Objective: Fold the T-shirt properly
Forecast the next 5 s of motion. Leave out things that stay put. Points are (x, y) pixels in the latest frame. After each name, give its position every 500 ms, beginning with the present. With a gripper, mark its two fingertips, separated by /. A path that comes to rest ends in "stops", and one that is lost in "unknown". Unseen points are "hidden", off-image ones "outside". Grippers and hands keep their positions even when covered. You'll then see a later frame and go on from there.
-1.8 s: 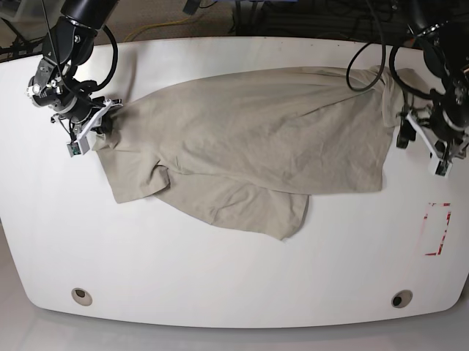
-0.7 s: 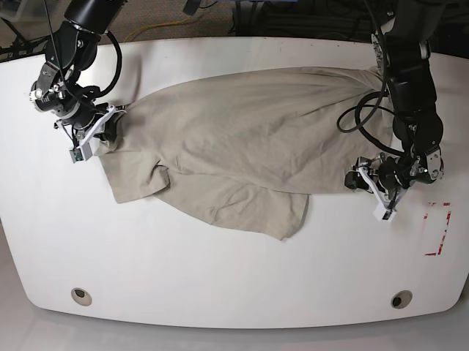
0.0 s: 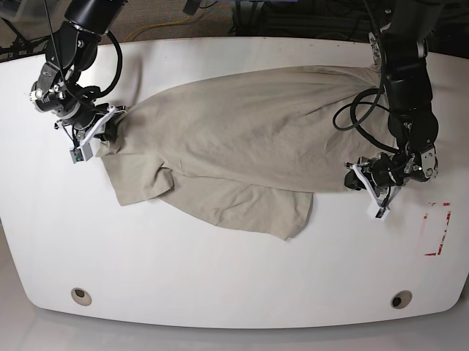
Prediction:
beige T-shirt: (256, 141) (259, 141) (264, 140) (265, 140) (267, 141) (275, 161) (277, 214) (268, 277) (255, 294) (246, 249) (247, 195)
robot's left gripper: (351, 190)/(349, 189) (365, 192)/(349, 187) (392, 183)/(373, 176) (387, 172)/(368, 166) (372, 166)/(372, 166) (378, 206)/(377, 205) (406, 268)/(405, 268) (453, 349)/(451, 349) outside (437, 278)/(436, 278) (415, 182)/(414, 182)
robot's right gripper: (111, 138)/(110, 138) (116, 137)/(115, 138) (117, 137)/(115, 138) (121, 137)/(119, 137) (121, 137)/(119, 137) (109, 180)/(108, 180) (78, 246)/(76, 246) (58, 325)/(56, 325) outside (59, 253)/(57, 254) (83, 164)/(81, 165)

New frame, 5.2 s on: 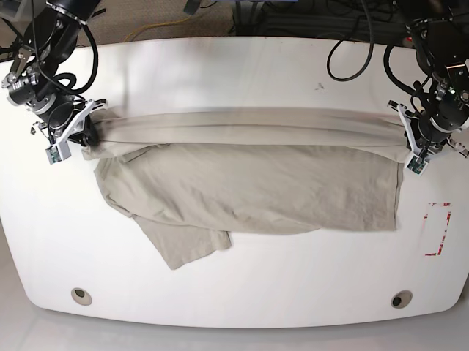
beige T-shirt: (248, 174) (253, 156) (254, 143) (254, 140) (254, 143) (254, 139) (254, 138) (254, 138) (251, 143) (250, 143) (243, 140)
robot's left gripper: (412, 155)/(411, 154) (420, 106)/(419, 105) (418, 89)/(417, 88) (416, 88)/(415, 87) (421, 107)/(420, 107) (425, 117)/(407, 107) (432, 132)/(412, 122) (417, 98)/(398, 88) (408, 95)/(390, 87) stops
robot's right gripper: (93, 144)/(91, 145) (108, 112)/(107, 113) (110, 87)/(108, 87) (110, 83)/(109, 83) (109, 92)/(108, 92) (115, 94)/(88, 97) (96, 80)/(73, 79) (108, 68)/(94, 65) (118, 70)/(103, 69) (114, 68)/(106, 68) (75, 74)/(62, 77)

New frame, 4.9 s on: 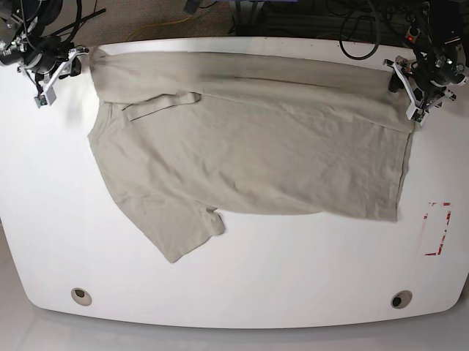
beige T-shirt: (243, 140) (244, 139) (244, 139) (245, 138) (248, 134) (250, 132) (251, 132) (251, 132) (249, 133) (247, 138) (246, 135)
robot's left gripper: (411, 95)/(393, 86) (422, 101)/(403, 91) (421, 111)/(401, 102) (416, 92)/(398, 83) (425, 86)/(406, 76) (435, 130)/(414, 121) (452, 179)/(425, 176) (421, 194)/(396, 195) (406, 196)/(386, 196) (393, 206)/(393, 206) (402, 206)/(401, 206)
robot's right gripper: (78, 71)/(69, 72) (91, 83)/(63, 89) (105, 108)/(80, 111) (100, 164)/(76, 162) (117, 185)/(95, 183) (143, 198)/(121, 196) (148, 200)/(145, 199) (146, 202)/(145, 202) (146, 202)/(145, 202) (136, 225)/(135, 225) (113, 217)/(112, 218)

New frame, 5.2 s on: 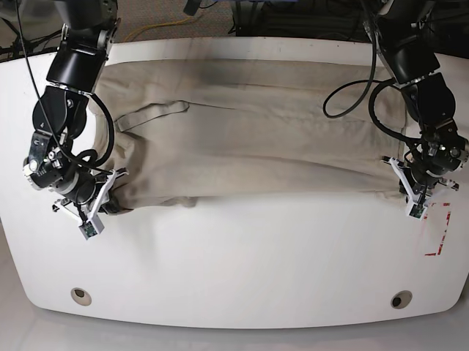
beige T-shirt: (246, 130) (247, 121) (243, 103) (247, 95) (247, 95) (247, 95) (247, 95) (247, 95) (249, 94) (249, 94) (253, 96)
robot's left gripper: (404, 197)/(404, 196) (418, 175)/(417, 174) (412, 128)/(411, 128) (418, 112)/(408, 107) (430, 125)/(409, 116) (414, 128)/(393, 118) (407, 117)/(387, 106) (405, 116)/(385, 106) (405, 116)/(385, 106) (405, 117)/(385, 107) (413, 129)/(393, 121)
robot's right gripper: (114, 210)/(113, 210) (95, 181)/(94, 182) (101, 132)/(100, 132) (108, 100)/(89, 106) (101, 128)/(75, 133) (133, 149)/(110, 153) (149, 146)/(135, 149) (137, 158)/(137, 158) (119, 122)/(118, 122) (94, 110)/(77, 111) (138, 104)/(121, 109)

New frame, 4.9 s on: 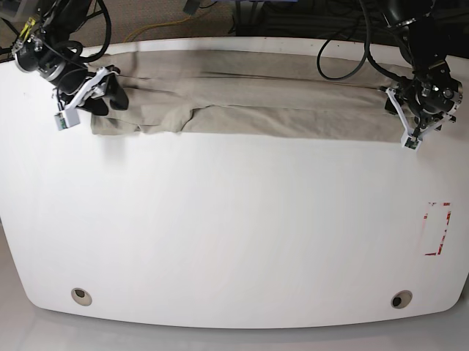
beige T-shirt: (253, 95) (255, 99) (255, 100) (256, 100) (253, 101) (230, 105) (222, 106) (218, 106) (214, 106) stops
robot's left gripper: (413, 123)/(393, 115) (436, 131)/(413, 128) (430, 107)/(404, 104) (418, 110)/(393, 107) (402, 105)/(399, 104) (341, 123)/(338, 121) (280, 136)/(276, 131) (254, 128)/(243, 112) (237, 136)/(218, 110) (311, 142)/(300, 134) (319, 116)/(313, 112)
robot's right gripper: (123, 110)/(107, 114) (148, 97)/(132, 101) (150, 101)/(134, 104) (150, 101)/(134, 104) (149, 101)/(134, 104) (152, 102)/(136, 105) (152, 102)/(137, 105) (153, 102)/(137, 105) (152, 102)/(137, 105) (139, 114)/(122, 117) (97, 118)/(78, 112)

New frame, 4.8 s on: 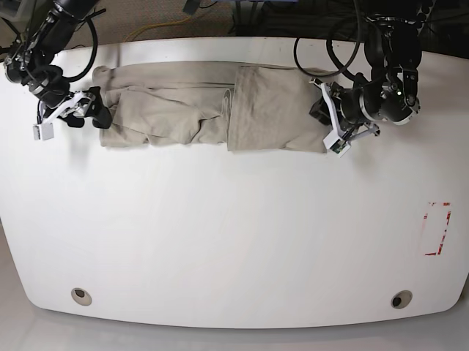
beige T-shirt: (214, 106) (213, 106) (199, 119) (185, 132) (185, 138) (195, 138) (204, 138) (213, 139) (217, 140) stops
robot's left gripper: (317, 127)/(311, 122) (316, 113)/(310, 109) (317, 115)/(311, 110) (268, 131)/(262, 127) (238, 130)/(233, 126) (239, 131)/(234, 127) (248, 141)/(242, 137) (280, 167)/(273, 163) (306, 149)/(300, 144) (326, 149)/(319, 145) (276, 154)/(270, 147)
robot's right gripper: (106, 127)/(83, 126) (121, 118)/(103, 112) (133, 116)/(130, 115) (116, 133)/(112, 134) (164, 155)/(160, 156) (196, 158)/(187, 162) (214, 149)/(192, 159) (204, 142)/(183, 152) (265, 138)/(248, 153) (267, 178)/(249, 192) (197, 169)/(187, 174)

